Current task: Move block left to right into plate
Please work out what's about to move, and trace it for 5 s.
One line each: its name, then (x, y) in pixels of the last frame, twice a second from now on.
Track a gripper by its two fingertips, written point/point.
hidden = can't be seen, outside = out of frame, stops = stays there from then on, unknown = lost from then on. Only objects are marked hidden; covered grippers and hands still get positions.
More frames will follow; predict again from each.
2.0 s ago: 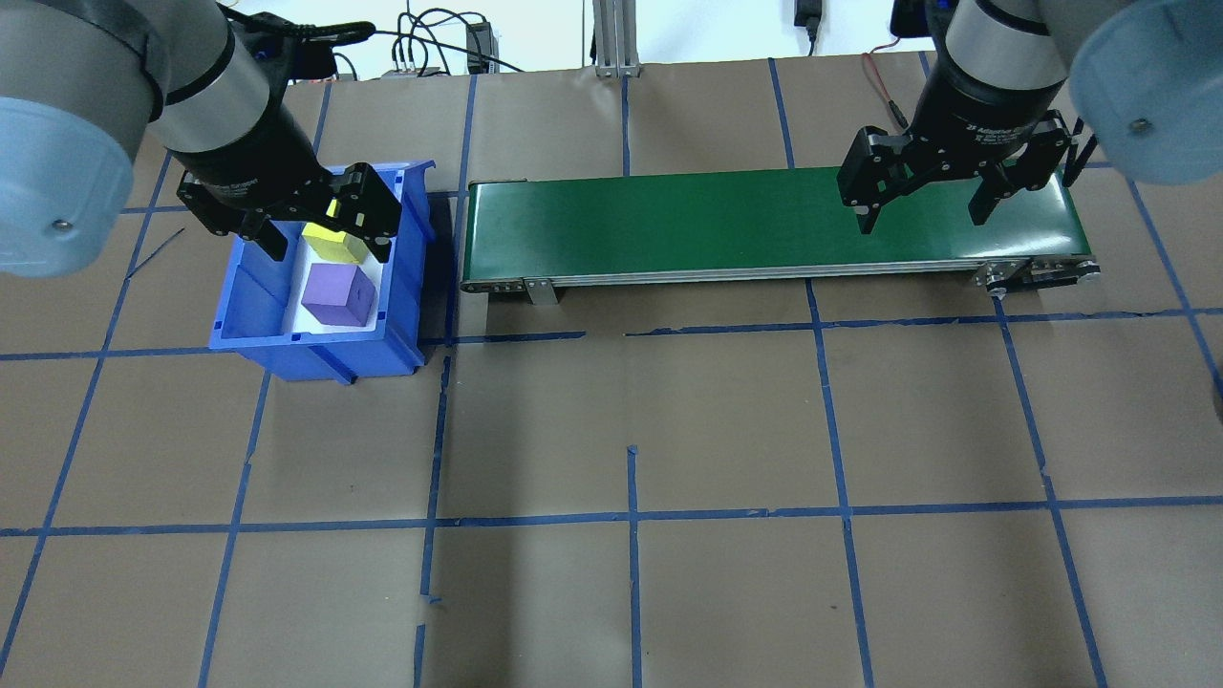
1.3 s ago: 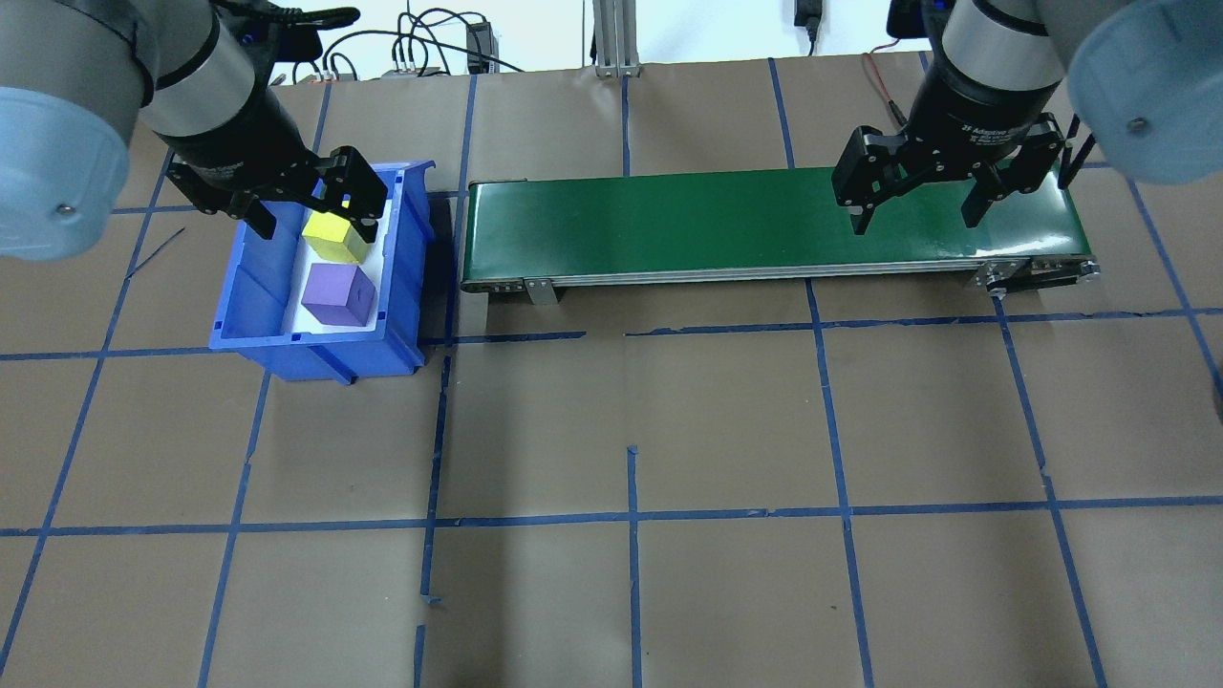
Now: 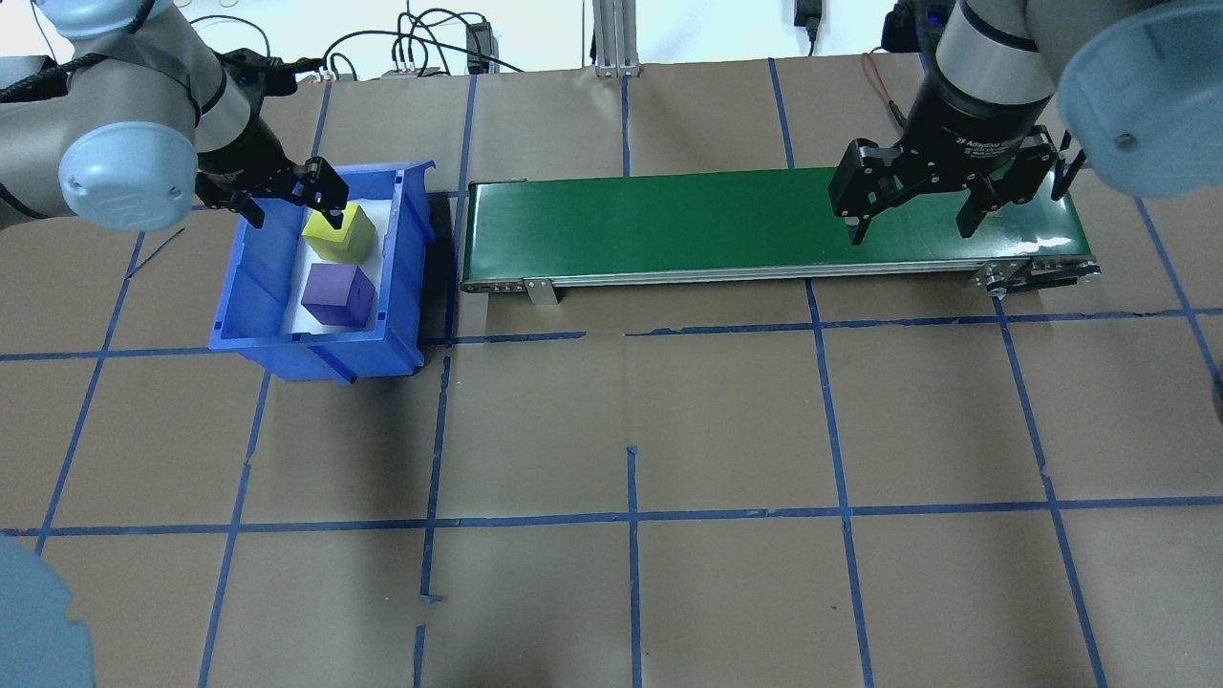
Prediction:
purple cube: (336, 294) (336, 294) (336, 294) (320, 268) (304, 206) (377, 165) (466, 178) (515, 199) (553, 200) (577, 199) (600, 198)
robot's left gripper: (268, 228)/(339, 229) (289, 274)/(356, 274) (323, 310)/(354, 309) (315, 292)/(340, 292) (280, 220)/(310, 220) (361, 179)/(390, 177) (474, 195)/(515, 188) (475, 213)/(542, 203) (408, 175)/(481, 172) (279, 170)/(351, 172) (277, 202)/(342, 208)

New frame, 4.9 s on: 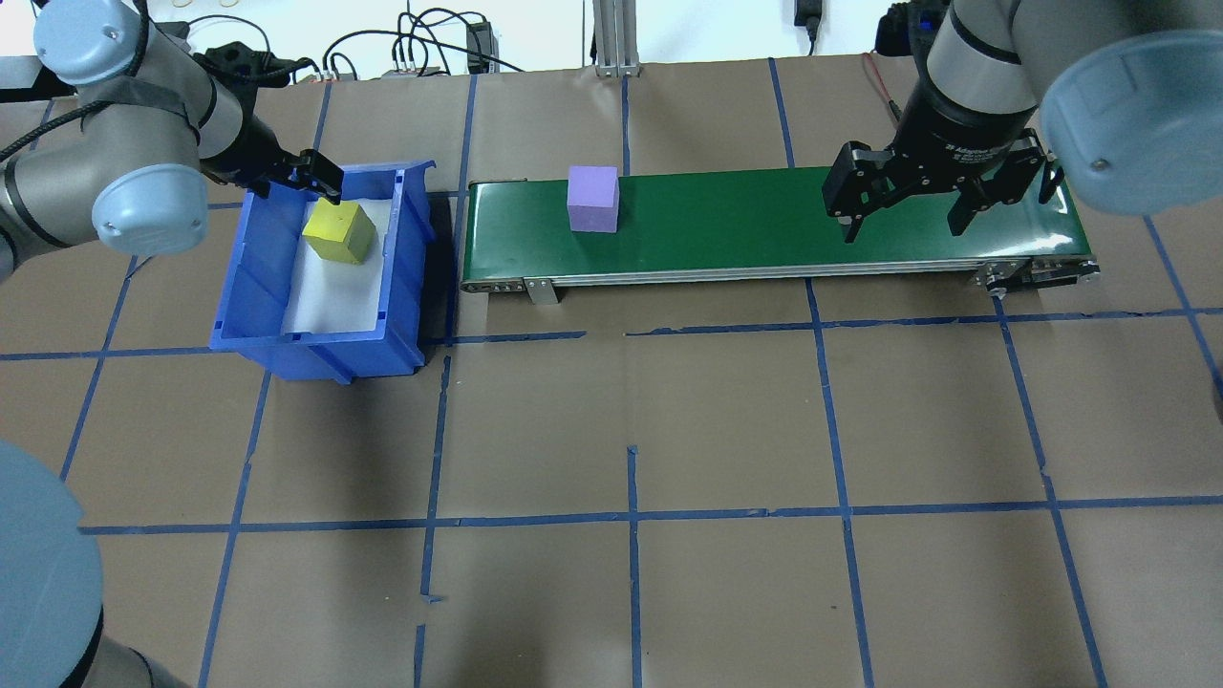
purple cube: (592, 199) (619, 197) (646, 197) (671, 196) (695, 195) (720, 194) (749, 193) (769, 192) (796, 191) (825, 190) (851, 188)
yellow cube: (338, 231) (338, 231) (341, 234) (342, 235) (332, 215) (383, 186) (498, 179) (525, 198) (547, 206) (577, 210) (601, 209)
robot's left gripper: (271, 192)/(337, 198) (302, 219)/(362, 223) (317, 227)/(374, 231) (330, 229)/(372, 235) (320, 201)/(349, 206) (356, 138)/(392, 141) (482, 158)/(522, 160) (489, 178)/(556, 181) (422, 158)/(498, 160) (296, 208)/(387, 200) (272, 243)/(368, 230)
robot's right gripper: (848, 236)/(948, 230) (849, 236)/(949, 230) (848, 237)/(948, 231) (848, 238)/(948, 232) (873, 227)/(970, 217) (964, 206)/(1052, 202) (1019, 198)/(1094, 191) (979, 195)/(1045, 199) (947, 171)/(1007, 186) (935, 161)/(992, 178) (929, 168)/(986, 184)

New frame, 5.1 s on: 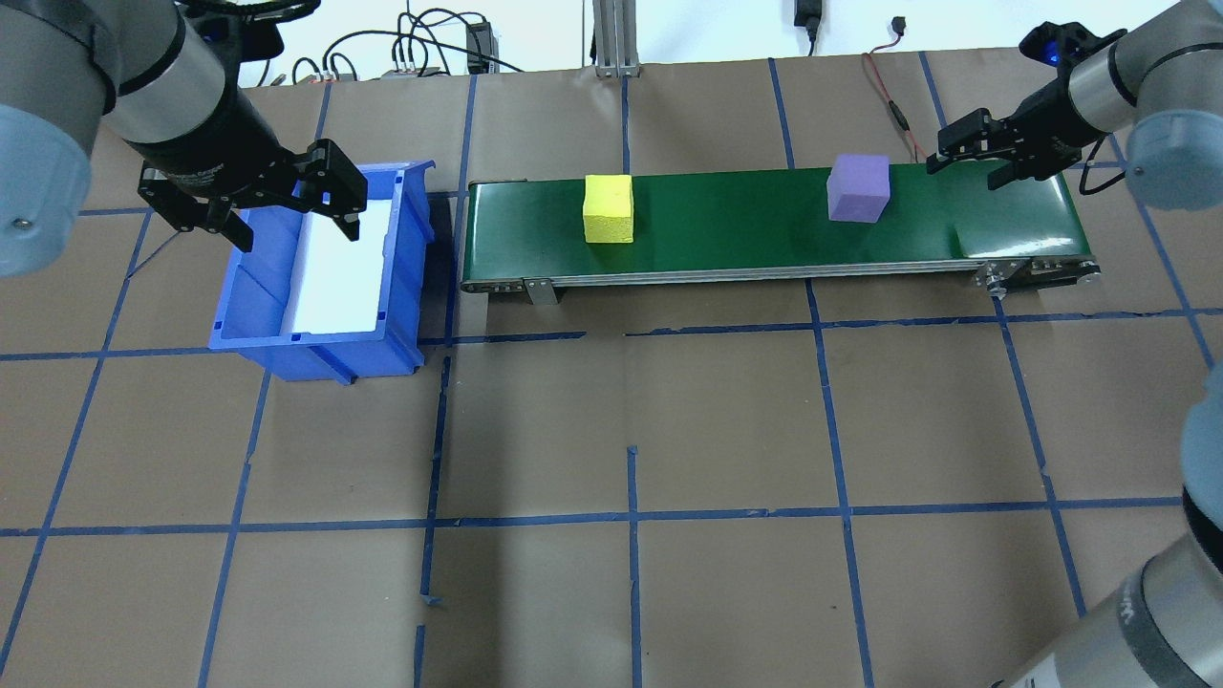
purple cube: (858, 187) (885, 187) (901, 186) (936, 187) (1007, 188) (1091, 189) hidden hidden hidden hidden hidden
yellow cube: (608, 208) (634, 207) (651, 206) (682, 205) (712, 204) (740, 203) (766, 202) (793, 200) (820, 199) (845, 199) (860, 197)
robot's left gripper: (255, 243)/(353, 232) (230, 233)/(331, 225) stops
robot's right gripper: (929, 169)/(986, 184) (924, 160)/(980, 178) (903, 158)/(958, 178) (919, 184)/(945, 191) (976, 191)/(986, 192) (1172, 219)/(1183, 217) outside outside outside (1175, 236)/outside (1044, 192)/(1116, 204)

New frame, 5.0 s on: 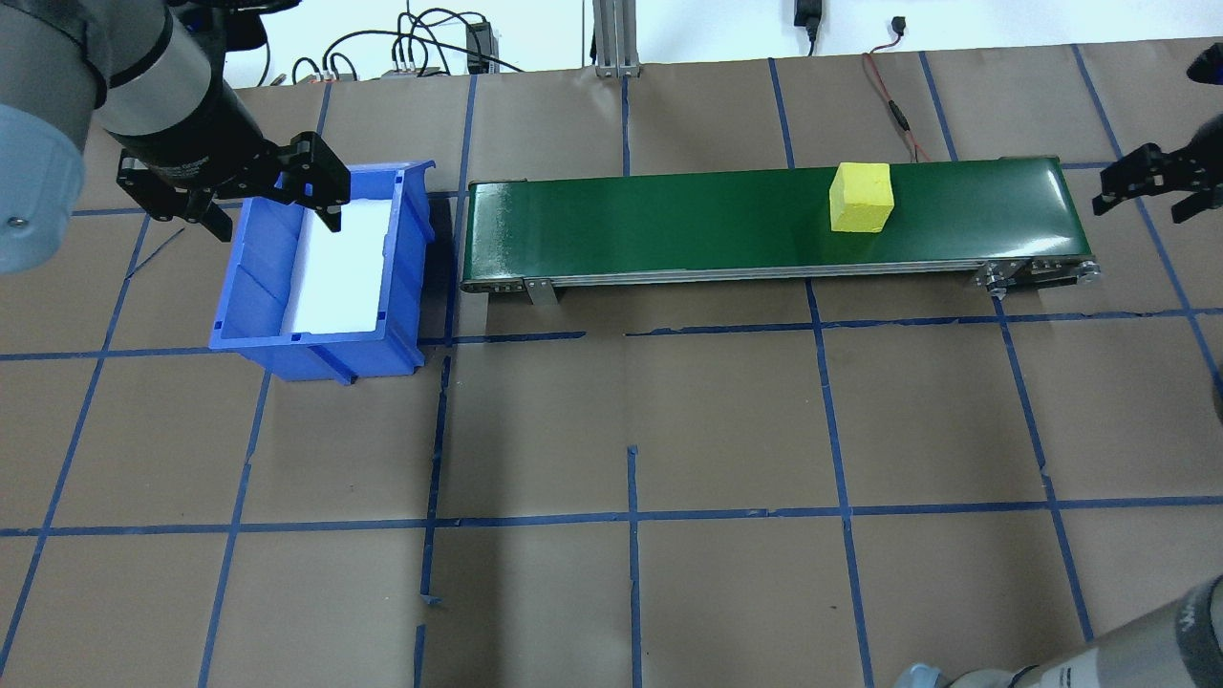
yellow cube: (860, 197) (900, 195) (927, 195) (948, 196) (999, 203) (1079, 227) (1192, 300) hidden hidden hidden hidden
robot's right gripper: (1044, 192)/(1116, 204) (951, 166)/(1018, 182) (922, 170)/(985, 185) (918, 184)/(961, 195) (962, 203)/(981, 205) (1111, 259)/(1133, 258) outside outside outside outside outside

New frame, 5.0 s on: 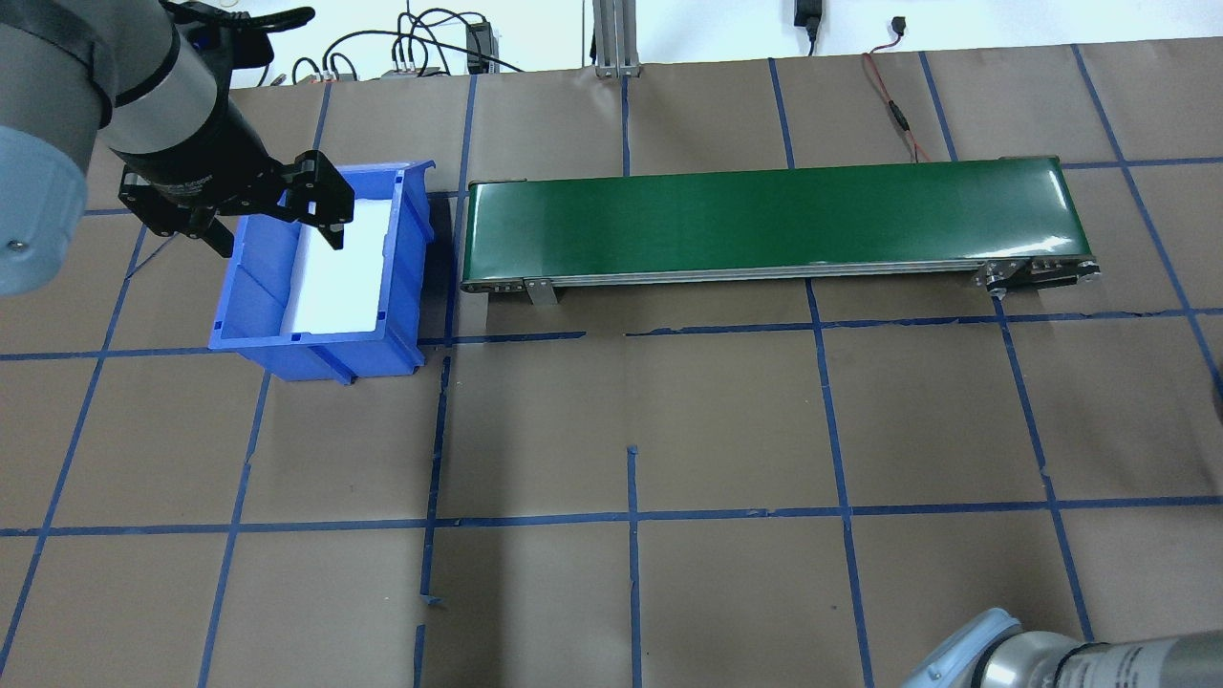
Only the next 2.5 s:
robot's right gripper: outside (1065, 341)/(1163, 343) (934, 267)/(1033, 257) (870, 193)/(972, 185) (861, 198)/(966, 198) (866, 200)/(972, 202)

